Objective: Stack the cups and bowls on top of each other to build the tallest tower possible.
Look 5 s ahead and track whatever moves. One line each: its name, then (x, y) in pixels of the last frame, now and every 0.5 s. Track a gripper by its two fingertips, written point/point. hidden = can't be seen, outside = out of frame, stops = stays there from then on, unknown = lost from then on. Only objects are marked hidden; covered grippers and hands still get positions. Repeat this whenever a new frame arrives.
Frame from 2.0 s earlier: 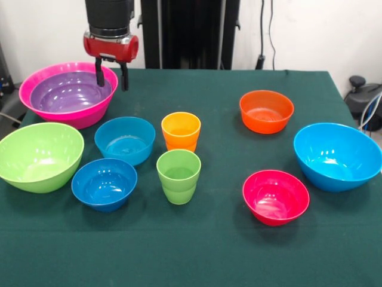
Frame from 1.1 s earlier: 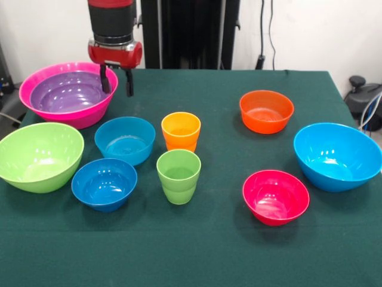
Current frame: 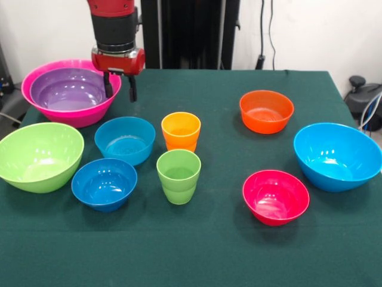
large pink bowl: (72, 93) (73, 93) (70, 93) (69, 93) (77, 95) (92, 99) (114, 103) (137, 100) (152, 97) (151, 73) (153, 45)
purple bowl: (71, 91) (74, 92) (72, 92) (72, 92) (79, 94) (93, 98) (114, 100) (136, 97) (152, 94) (151, 70) (153, 42)
teal bowl: (125, 141) (125, 141) (125, 141) (125, 141) (127, 143) (132, 147) (138, 153) (140, 157) stops
gripper: (131, 102)/(114, 100) (124, 101)/(114, 100) (115, 99)/(113, 99) (115, 99)/(113, 99) (121, 95)/(119, 95) (130, 89)/(130, 89) (147, 88)/(147, 88) (168, 85)/(168, 85) (185, 82)/(185, 82) (188, 56)/(188, 56) (194, 24)/(194, 24)

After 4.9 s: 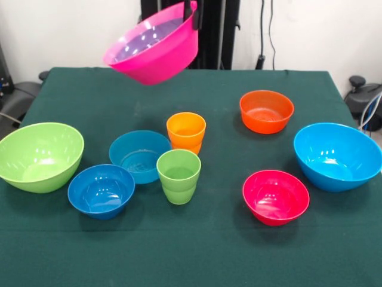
large pink bowl: (153, 46) (153, 41) (161, 72) (168, 106) (161, 145) (158, 182) (154, 205) (148, 217) (144, 233) (143, 238) (144, 239)
purple bowl: (153, 43) (152, 37) (160, 68) (166, 103) (159, 143) (156, 180) (153, 202) (148, 216) (146, 236) (146, 242) (146, 243)
small dark blue bowl: (101, 191) (101, 191) (101, 191) (101, 191) (101, 191) (101, 191) (101, 191) (100, 190) (94, 187) stops
gripper: (194, 27)/(194, 27) (196, 17)/(196, 17) (207, 42)/(207, 42) (224, 79)/(224, 79) (214, 123)/(214, 123) (211, 168)/(211, 168) (210, 191)/(210, 191) (200, 209)/(200, 209) (202, 238)/(202, 238) (203, 266)/(203, 266) (204, 271)/(204, 271)

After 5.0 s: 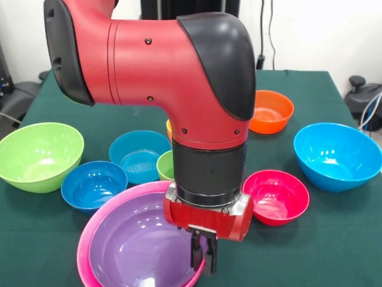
large pink bowl: (143, 240) (147, 237) (141, 232) (139, 232) (138, 231) (145, 222) (154, 210) (159, 202) (162, 199) (164, 193) (167, 189)
purple bowl: (146, 243) (148, 240) (143, 236) (140, 238) (138, 238) (148, 226) (159, 209) (164, 198) (167, 195) (167, 190) (170, 189)
teal bowl: (140, 157) (140, 157) (140, 157) (140, 157) (140, 157) (140, 157) (140, 157) (140, 157) (140, 155) (140, 151) (140, 148)
small dark blue bowl: (94, 188) (94, 188) (94, 187) (92, 186) (91, 185) (91, 185) stops
green cup: (178, 176) (178, 174) (177, 172) (177, 172) (177, 172) (180, 169) (184, 165) (204, 165) (218, 164) (220, 161) (220, 158)
gripper: (204, 271)/(204, 271) (211, 255)/(211, 255) (207, 238)/(205, 238) (208, 232)/(183, 225) (202, 225)/(179, 218) (206, 204)/(183, 196) (212, 173)/(189, 165) (216, 164)/(192, 157) (218, 170)/(196, 163) (223, 177)/(202, 170) (226, 178)/(205, 171)

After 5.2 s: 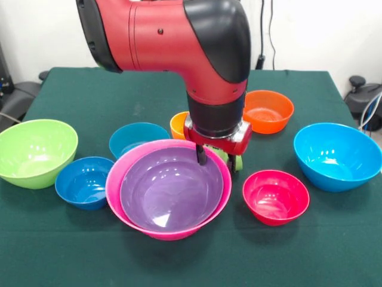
large pink bowl: (168, 189) (176, 185) (181, 182) (185, 181) stops
purple bowl: (172, 190) (183, 177) (191, 167) (191, 171) (188, 181) stops
green cup: (220, 157) (222, 152) (225, 147) (226, 144) stops
gripper: (227, 176)/(206, 169) (232, 152)/(211, 145) (236, 134)/(214, 127) (238, 129)/(216, 123) (236, 132)/(215, 125) (235, 110)/(213, 104) (232, 66)/(209, 59) (232, 57)/(209, 50) (238, 85)/(212, 77) (266, 79)/(237, 73) (285, 34)/(258, 30)

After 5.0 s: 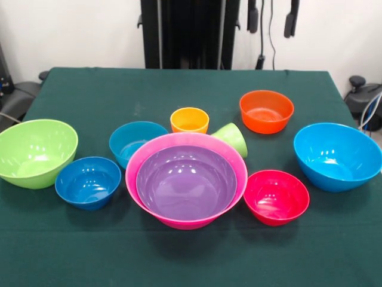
gripper: (285, 34)/(258, 30) (262, 29)/(239, 26) (231, 30)/(211, 25) (229, 37)/(209, 33) (229, 47)/(210, 43) (231, 63)/(212, 60) (238, 78)/(221, 75) (258, 89)/(241, 85) (275, 95)/(258, 91) (288, 100)/(271, 95) (288, 117)/(271, 113)

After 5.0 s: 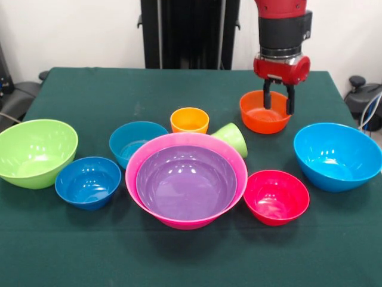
orange bowl: (266, 112) (266, 112) (261, 115) (265, 119) (269, 122) (271, 125) stops
large light blue bowl: (337, 157) (337, 157) (340, 158) (344, 160) (347, 162) stops
gripper: (288, 114)/(271, 110) (288, 129)/(271, 124) (298, 132)/(282, 128) (312, 132)/(295, 128) (316, 131)/(299, 127) (323, 124)/(304, 121) (326, 110)/(308, 107) (319, 112)/(303, 108) (310, 122)/(295, 117) (310, 126)/(295, 120) (323, 124)/(308, 119)

